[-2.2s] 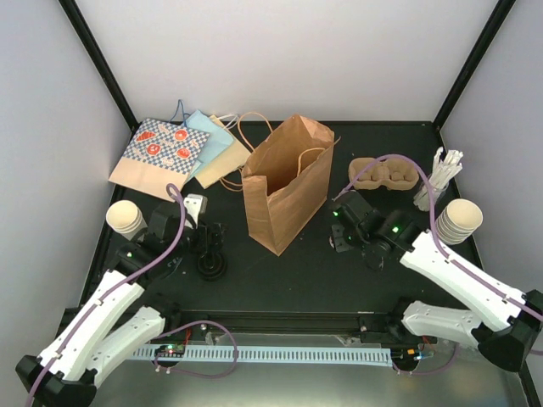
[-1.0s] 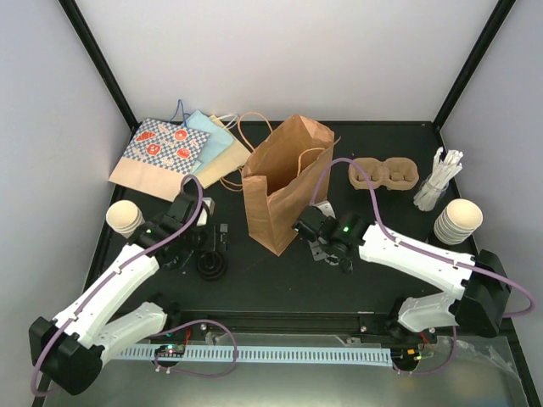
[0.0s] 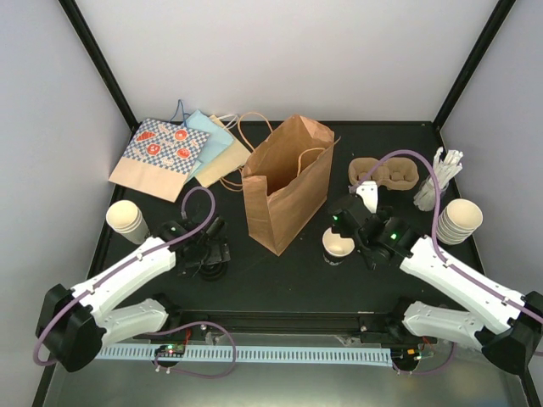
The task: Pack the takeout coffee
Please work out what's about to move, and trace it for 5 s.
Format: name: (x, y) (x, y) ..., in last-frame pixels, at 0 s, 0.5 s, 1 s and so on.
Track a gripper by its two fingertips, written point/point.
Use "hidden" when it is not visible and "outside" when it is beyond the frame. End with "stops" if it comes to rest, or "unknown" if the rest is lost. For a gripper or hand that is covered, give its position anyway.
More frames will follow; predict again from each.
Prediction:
black cup lid: (211, 264) (211, 264) (211, 264) (211, 263) (210, 260) (212, 260) (217, 260) (225, 260) (230, 260) stops
black cup lid: (211, 266) (211, 266) (211, 266) (211, 266) (210, 263) (213, 263) (219, 264) (227, 265) (232, 266) (235, 269) (238, 270)
robot's left gripper: (193, 260)/(225, 253) (193, 263)/(224, 257) (195, 265)/(223, 260) (197, 265)/(221, 260) (195, 262)/(219, 256) (199, 263)/(223, 257) (204, 264)/(228, 259) (214, 263)/(237, 258) (219, 264)/(240, 258) (219, 265)/(240, 259) (215, 264)/(237, 260)
robot's right gripper: (340, 210)/(377, 210) (339, 209)/(375, 209) (338, 209)/(375, 209) (338, 209)/(375, 209) (336, 210)/(373, 210) (300, 232)/(328, 220) (264, 266)/(281, 249) (250, 271)/(265, 258) (248, 269)/(264, 259) (248, 267)/(266, 258) (252, 267)/(270, 256)

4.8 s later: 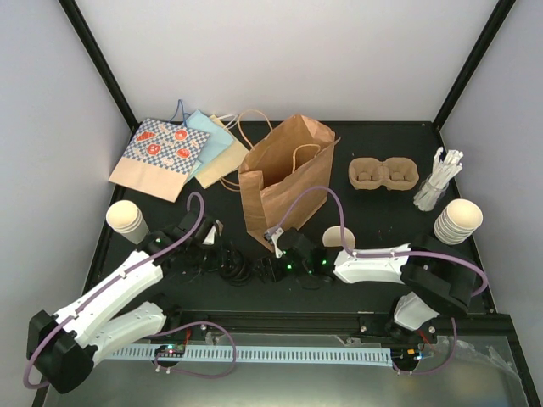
black cup lid: (232, 263) (230, 261) (260, 263) (305, 259) hidden hidden hidden hidden hidden hidden hidden
robot's left gripper: (219, 266)/(240, 261) (214, 262)/(237, 259) (244, 260)/(267, 267) (301, 248)/(324, 265) (331, 238)/(350, 259) (328, 230)/(346, 250) (327, 228)/(346, 248) (329, 230)/(347, 250) (334, 230)/(352, 250) (330, 227)/(348, 247) (329, 224)/(347, 243)
robot's right gripper: (250, 269)/(268, 260) (258, 260)/(277, 247) (307, 218)/(332, 212) (350, 211)/(382, 215) (382, 206)/(417, 218) (386, 206)/(421, 218) (386, 206)/(421, 218) (384, 207)/(419, 218) (381, 208)/(415, 219) (374, 212)/(407, 223) (371, 213)/(403, 224)

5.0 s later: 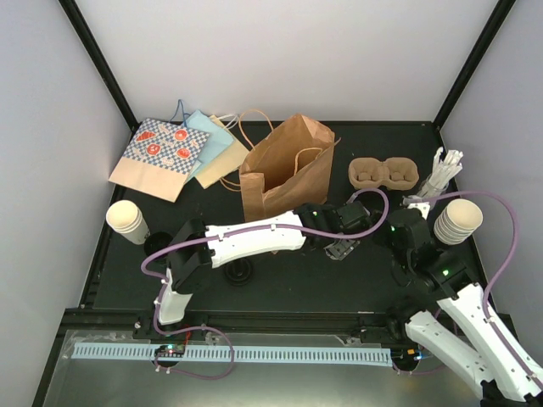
black paper coffee cup: (339, 242) (339, 241) (341, 240) (340, 240) (335, 241) (328, 243) (312, 246) (307, 248) stops
robot's left gripper: (329, 224)/(347, 243) (327, 221)/(346, 240) (314, 220)/(335, 239) (311, 223)/(332, 242) (310, 224)/(331, 243) (310, 224)/(331, 242) (310, 223)/(331, 241) (301, 232)/(322, 250) (299, 234)/(319, 251) (298, 232)/(318, 249) (300, 230)/(320, 247)
robot's right gripper: (371, 213)/(403, 224) (374, 211)/(401, 223) (374, 225)/(375, 226) (358, 238)/(358, 238) (347, 244)/(347, 244) (338, 244)/(338, 244) (320, 251)/(320, 251) (326, 248)/(327, 248) (338, 236)/(341, 237) stops

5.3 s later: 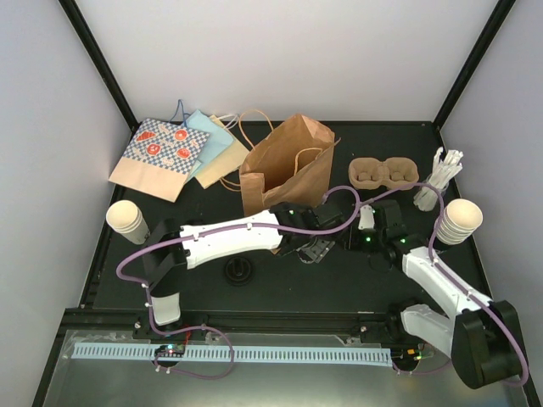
black paper coffee cup: (309, 246) (308, 245) (307, 245) (307, 246) (307, 248) (307, 249) (307, 250) (306, 250) (302, 251) stops
robot's left gripper: (301, 230)/(321, 246) (299, 229)/(320, 244) (298, 228)/(319, 243) (298, 229)/(319, 243) (299, 232)/(317, 250) (300, 235)/(316, 255) (301, 235)/(316, 255) (301, 235)/(317, 254) (296, 236)/(312, 255) stops
robot's right gripper: (332, 235)/(339, 236) (325, 234)/(335, 234) (323, 235)/(332, 236) (323, 236)/(333, 237) (329, 226)/(339, 227) (324, 230)/(332, 232) (319, 233)/(326, 234) (313, 230)/(318, 231) (307, 231)/(310, 232) (303, 231)/(306, 232) (319, 231)/(328, 232)

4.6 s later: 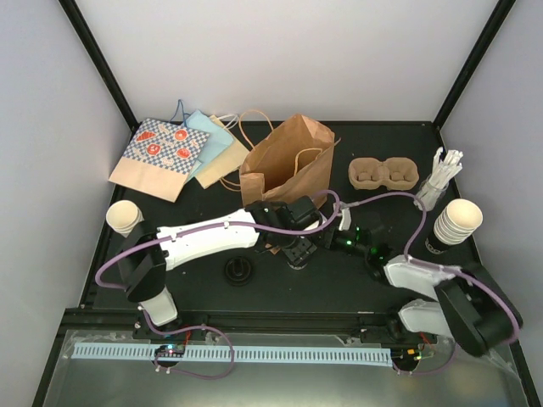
robot's left gripper: (292, 237)/(308, 256) (295, 236)/(312, 256) (296, 232)/(318, 258) (265, 241)/(290, 258) (263, 274)/(279, 276) (276, 270)/(287, 267) (282, 269)/(292, 264) (287, 267)/(296, 262) stops
robot's right gripper: (305, 230)/(309, 230) (320, 233)/(330, 234) (322, 236)/(334, 235) (308, 237)/(330, 229) (296, 249)/(323, 232) (294, 256)/(319, 236) (295, 256)/(315, 238) stops

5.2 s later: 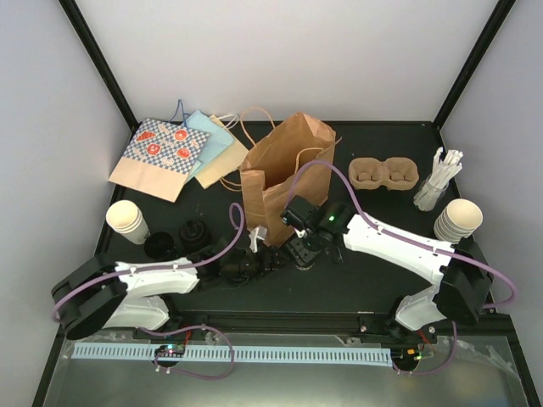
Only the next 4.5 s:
brown paper bag: (287, 178) (287, 178) (287, 179) (287, 179) (285, 178) (284, 187) (290, 204) (295, 219) (297, 237) (300, 251)
black paper coffee cup: (304, 252) (312, 233) (322, 212) (344, 195) (365, 179) (353, 170) (321, 191) (309, 231) (307, 255) (300, 257)
black cup lid: (305, 246) (315, 230) (327, 211) (354, 195) (379, 182) (368, 173) (333, 193) (318, 233) (312, 258) (302, 262)
cardboard cup carrier: hidden hidden hidden hidden hidden hidden (281, 215) (294, 223) (300, 226) (304, 236)
robot's left gripper: (280, 265)/(292, 259) (250, 245)/(266, 243) (208, 177)/(232, 177) (229, 151)/(253, 157) (247, 144)/(255, 148) (253, 150)/(254, 151) (269, 172)/(270, 172) (281, 177)/(281, 178) (283, 203)/(284, 203) (287, 223)/(287, 224)
robot's right gripper: (296, 254)/(314, 239) (306, 249)/(326, 234) (318, 220)/(341, 206) (341, 204)/(368, 191) (371, 195)/(399, 183) (365, 175)/(394, 160) (318, 213)/(337, 187) (315, 253)/(323, 225) (309, 287)/(307, 259) (304, 274)/(304, 249)

